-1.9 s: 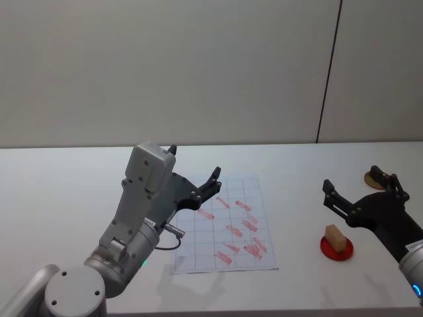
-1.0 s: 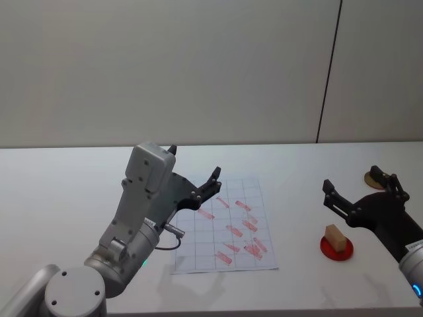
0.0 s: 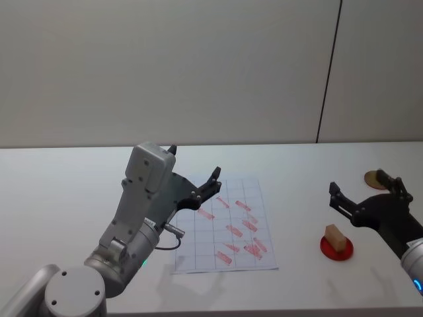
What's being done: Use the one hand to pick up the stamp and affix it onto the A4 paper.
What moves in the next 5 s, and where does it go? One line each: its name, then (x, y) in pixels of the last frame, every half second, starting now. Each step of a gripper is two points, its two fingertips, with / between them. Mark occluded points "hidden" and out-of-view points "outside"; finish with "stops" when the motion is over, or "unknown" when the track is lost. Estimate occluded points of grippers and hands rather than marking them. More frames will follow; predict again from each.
wooden block stamp: (336, 238) (336, 238) (336, 238) (336, 238) (336, 238) (338, 238) (339, 235) (334, 211) (305, 195) (273, 197) (254, 206)
robot's right gripper: (330, 188)/(374, 175) (324, 199)/(365, 187) (317, 214)/(355, 203) (315, 228)/(351, 216) (320, 234)/(345, 227) (330, 238)/(339, 236) (331, 237)/(339, 235) (327, 211)/(336, 209) (299, 193)/(307, 190) (264, 198)/(271, 195) (246, 208)/(253, 204)

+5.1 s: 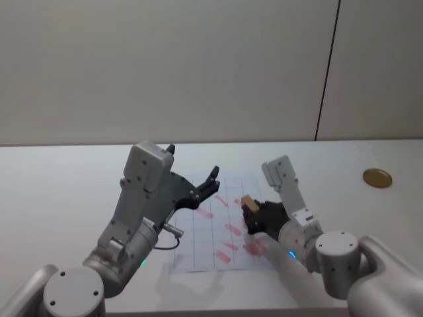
wooden block stamp: (251, 208) (244, 216) (239, 220) (240, 222) (242, 221) (243, 207) (245, 175) (270, 170) (301, 171) (330, 199) (343, 224)
robot's right gripper: (244, 209)/(251, 206) (237, 217)/(244, 214) (232, 222)/(239, 219) (233, 226)/(240, 222) (235, 227)/(242, 223) (234, 212)/(241, 210) (234, 175)/(241, 173) (259, 157)/(267, 155) (293, 167)/(301, 165) (324, 200)/(333, 198) (339, 227)/(348, 226)

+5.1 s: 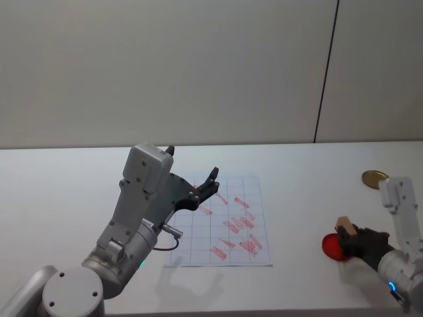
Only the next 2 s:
wooden block stamp: (345, 229) (344, 238) (345, 243) stops
robot's right gripper: (340, 231)/(348, 229) (336, 239)/(347, 237) (326, 237)/(352, 232) (329, 224)/(366, 219) (343, 215)/(382, 210)

